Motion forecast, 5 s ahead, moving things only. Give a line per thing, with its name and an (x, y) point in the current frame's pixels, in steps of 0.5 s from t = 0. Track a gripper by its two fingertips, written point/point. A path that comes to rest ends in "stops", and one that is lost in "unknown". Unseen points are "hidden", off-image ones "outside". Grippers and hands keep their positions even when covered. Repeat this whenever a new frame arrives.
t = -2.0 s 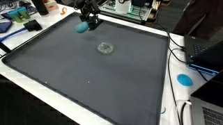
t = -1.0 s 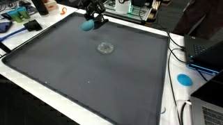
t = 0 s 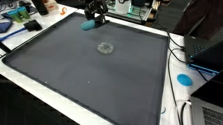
teal measuring scoop: (88, 25) (92, 25) (100, 19) (109, 11) (119, 3) (121, 1) (120, 2) (112, 24) (108, 36) (108, 40) (108, 44)
gripper: (98, 26)/(105, 23) (98, 24)/(105, 22) (97, 18)/(105, 16) (98, 5)/(106, 2) outside outside outside (94, 18)/(101, 15) (94, 35)/(100, 31) (95, 37)/(101, 33) (94, 39)/(100, 34)

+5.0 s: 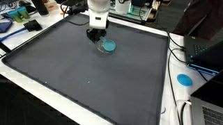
teal measuring scoop: (108, 44) (108, 45) (108, 45) (108, 45) (108, 45) (108, 45) (108, 45) (108, 45) (108, 45) (107, 39) (113, 31)
gripper: (94, 39)/(100, 34) (94, 38)/(100, 34) (94, 39)/(100, 34) (94, 39)/(100, 35) (94, 39)/(99, 35) (93, 39)/(99, 35) (94, 39)/(99, 35) (93, 39)/(99, 35) (93, 38)/(99, 34) (91, 34)/(97, 29) (93, 24)/(99, 20)

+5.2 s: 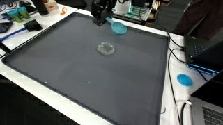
teal measuring scoop: (118, 27) (134, 26) (135, 33) (135, 34) (137, 36) (139, 39) (139, 42) (140, 45) (137, 49) (122, 53) (101, 53)
gripper: (98, 21)/(104, 17) (113, 18)/(120, 15) (116, 23)/(123, 22) (116, 23)/(123, 22) (119, 22)/(126, 23) (123, 25)/(130, 26) (123, 27)/(131, 28) (124, 30)/(133, 31) (123, 33)/(132, 34) (113, 37)/(124, 38) (100, 37)/(111, 37)

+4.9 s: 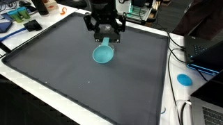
teal measuring scoop: (103, 53) (81, 49) (69, 44) (72, 38) (75, 31) (79, 26) (83, 23) (88, 20) (92, 20) (95, 20) (99, 20)
gripper: (102, 37)/(113, 38) (86, 37)/(96, 37) (80, 33)/(89, 32) (79, 30)/(87, 27) (81, 28)/(89, 24) (84, 26)/(92, 22) (86, 24)/(94, 20) (89, 24)/(97, 19) (91, 24)/(99, 20) (94, 24)/(102, 20) (96, 23)/(104, 20)

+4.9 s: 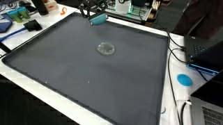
teal measuring scoop: (98, 19) (100, 20) (101, 22) (102, 22) (103, 19) (104, 14) hidden hidden hidden hidden (105, 1)
gripper: (96, 23)/(104, 20) (98, 23)/(106, 20) (99, 24)/(107, 21) (99, 22)/(108, 20) (98, 19)/(107, 17) (97, 13)/(107, 11) (102, 1)/outside outside outside outside outside

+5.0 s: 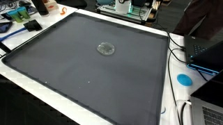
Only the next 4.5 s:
teal measuring scoop: (105, 1) (103, 19) (102, 29) (102, 34) (101, 38) (99, 42) stops
gripper: outside (109, 12)/(117, 12) (106, 22)/(114, 23) (107, 25)/(113, 27) (105, 28)/(111, 30) (103, 33)/(110, 34) (103, 31)/(109, 33) (102, 31)/(108, 33) (101, 32)/(108, 33) (99, 31)/(106, 32)

